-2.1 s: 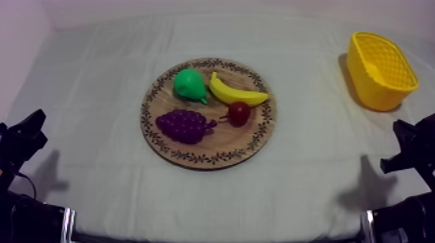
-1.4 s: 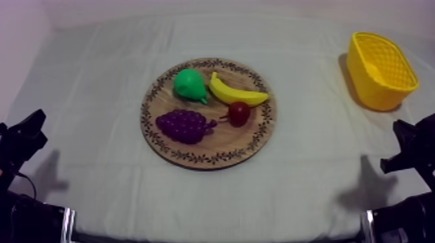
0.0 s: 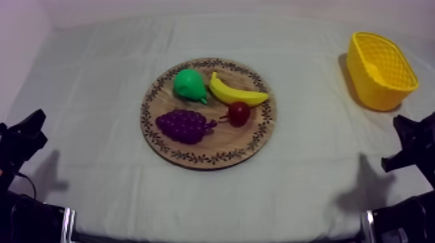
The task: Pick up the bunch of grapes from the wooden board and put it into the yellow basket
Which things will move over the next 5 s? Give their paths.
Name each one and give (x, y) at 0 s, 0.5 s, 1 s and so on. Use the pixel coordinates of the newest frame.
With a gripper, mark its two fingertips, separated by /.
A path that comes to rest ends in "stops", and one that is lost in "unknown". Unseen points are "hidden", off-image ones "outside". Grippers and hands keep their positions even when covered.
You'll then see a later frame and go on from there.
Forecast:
robot's right gripper: (400, 123)/(401, 122) (404, 88)/(405, 88) (382, 19)/(383, 18) outside outside (194, 29)/(194, 29) (179, 64)/(179, 64) (173, 83)/(183, 56) (171, 106)/(185, 57) (177, 130)/(188, 85) (180, 140)/(189, 99)

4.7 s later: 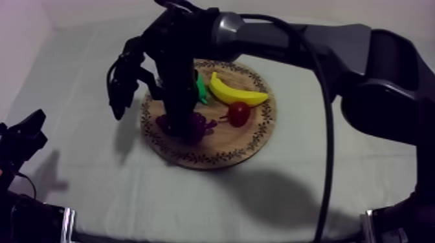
purple bunch of grapes: (184, 126) (184, 126) (190, 109) (254, 73) (319, 37) (383, 1) (391, 25) (394, 50) (380, 73) (379, 81) (379, 81)
robot's right gripper: (178, 134)/(189, 92) (180, 142)/(189, 103) (186, 122)/(193, 94) (215, 74)/(225, 43) outside outside (395, 6)/(419, 7) (382, 47)/(405, 45) (372, 55)/(399, 52) (385, 31)/(415, 28) (424, 21)/outside

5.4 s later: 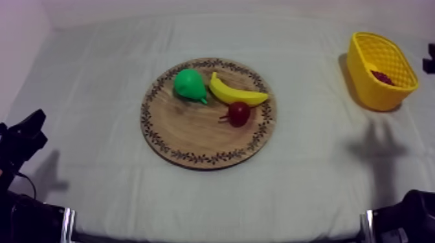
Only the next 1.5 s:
robot's right gripper: (434, 49)/outside (423, 88)/(429, 87) (411, 110)/(412, 110) (403, 122)/(405, 122)

